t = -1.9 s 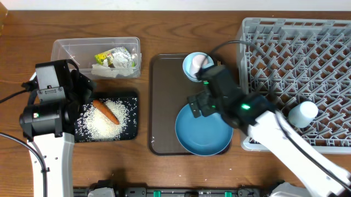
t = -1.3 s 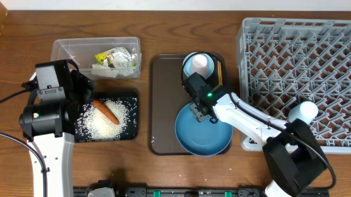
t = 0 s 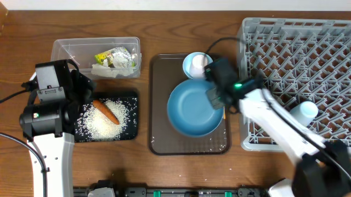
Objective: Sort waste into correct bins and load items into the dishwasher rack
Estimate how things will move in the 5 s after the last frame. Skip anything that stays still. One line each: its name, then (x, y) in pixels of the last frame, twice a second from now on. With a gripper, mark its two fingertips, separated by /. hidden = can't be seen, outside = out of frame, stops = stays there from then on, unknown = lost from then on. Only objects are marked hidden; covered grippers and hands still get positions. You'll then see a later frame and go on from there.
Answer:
large blue plate: (195, 108) (237, 70) (281, 50) (295, 43) (306, 40) (311, 42) (317, 44) (320, 46) (318, 50) (314, 53) (311, 52)
right gripper: (218, 97)/(221, 95) (264, 77)/(268, 77) (300, 64)/(304, 65) (312, 54)/(315, 56) (321, 47)/(323, 50) (327, 45)/(329, 48) (333, 43)/(334, 46) (336, 42)/(336, 45) (333, 45)/(334, 48) (329, 48)/(329, 51) (327, 46)/(327, 49)

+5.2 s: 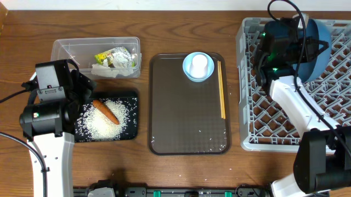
large blue plate: (311, 51) (317, 57) (312, 62) (307, 67) (305, 68) (305, 68) (305, 68) (305, 68) (305, 68) hidden hidden
right gripper: (327, 44)/(328, 47) (331, 48)/(331, 51) (329, 46)/(329, 49) (327, 43)/(327, 46) (329, 39)/(329, 42) (340, 36)/(339, 39) (294, 35)/(295, 39) (231, 52)/(238, 53) (207, 63)/(217, 63) (269, 63)/(276, 65) (280, 66)/(287, 68)

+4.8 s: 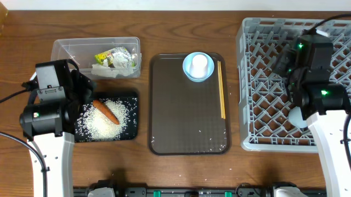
right gripper: (282, 65)/(289, 67) (277, 68)/(284, 70) (269, 69)/(275, 70) (237, 72)/(248, 72) (206, 75)/(220, 75) (192, 75)/(210, 74) (190, 72)/(210, 69) (191, 68)/(211, 65) (191, 68)/(210, 65) stops

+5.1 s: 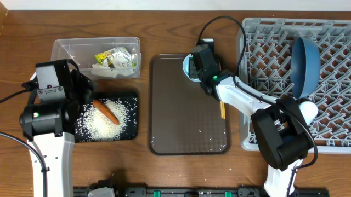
pale pink cup: hidden hidden (248, 28) (285, 47) (321, 65) (343, 77) hidden hidden (335, 87) stops
right gripper: (192, 67)/(207, 65) (208, 41)/(220, 45) (247, 20)/(255, 34) (283, 36)/(292, 48) (319, 52)/(328, 63) (324, 57)/(334, 67) (284, 46)/(295, 55) (244, 35)/(255, 43) (191, 57)/(204, 55) (179, 68)/(191, 63) (179, 73)/(188, 69)

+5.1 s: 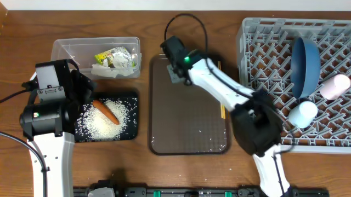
small light blue bowl: hidden (286, 11) (350, 16) (338, 28) (330, 35) (331, 33) (332, 34) (333, 37) (336, 45) stops
right gripper: (179, 74)/(188, 70) (277, 26)/(282, 25) outside (339, 19)/(342, 22) (330, 28)/(332, 31) (334, 27)/(337, 30) (339, 31)/(342, 34) (343, 39)/(347, 42) (340, 54)/(348, 57) outside (270, 45)/(282, 48)

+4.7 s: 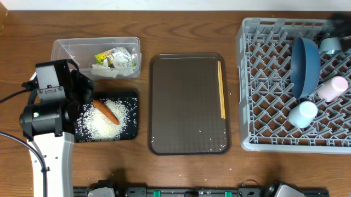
wooden chopstick: (220, 90) (220, 90) (220, 90) (221, 90) (223, 90) (220, 90) (218, 91) (218, 89) (236, 74) (254, 62) (252, 70)
right gripper: (329, 30)/(339, 34) (230, 55)/(244, 57) (210, 71)/(227, 73) (196, 84)/(217, 85) (205, 81)/(229, 81) (208, 83)/(224, 82) (211, 83)/(219, 82) (214, 80)/(219, 80) (234, 65)/(238, 65) (253, 52)/(257, 53) (251, 58)/(256, 58)

